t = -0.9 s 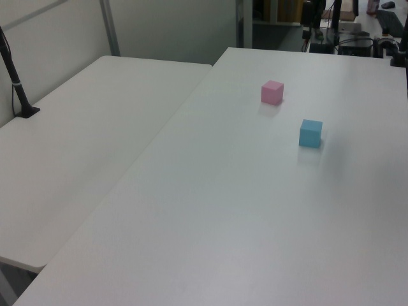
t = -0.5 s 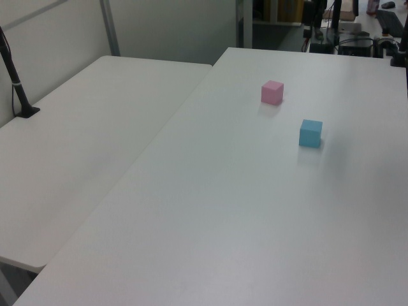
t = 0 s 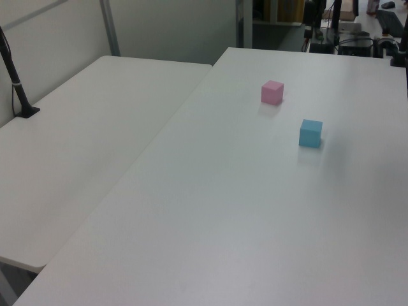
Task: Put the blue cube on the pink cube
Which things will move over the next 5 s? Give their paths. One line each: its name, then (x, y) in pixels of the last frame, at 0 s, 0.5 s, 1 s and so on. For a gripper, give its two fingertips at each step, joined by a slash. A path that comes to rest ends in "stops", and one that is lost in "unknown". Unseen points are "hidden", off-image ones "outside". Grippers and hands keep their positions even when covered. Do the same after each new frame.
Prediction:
blue cube: (310, 133) (310, 133) (310, 133) (310, 133) (310, 132) (306, 108) (296, 62) (286, 69) (279, 70) (277, 72) (274, 74)
robot gripper: (308, 38)/(308, 26) (318, 61)/(316, 47) (312, 102)/(310, 85) (312, 122)/(310, 106) (312, 132)/(309, 119) (307, 108)/(306, 98) (297, 62)/(298, 54) (286, 69)/(288, 61) (279, 70)/(282, 63) (276, 71)/(279, 64) (274, 75)/(278, 66)

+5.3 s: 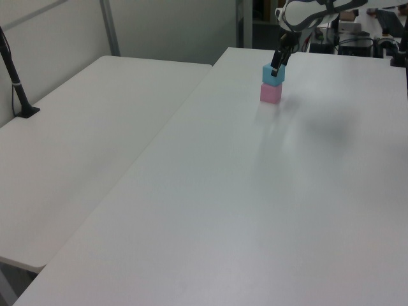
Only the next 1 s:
robot gripper: (273, 76)/(279, 65) (274, 70)/(279, 60) (292, 35)/(296, 26)

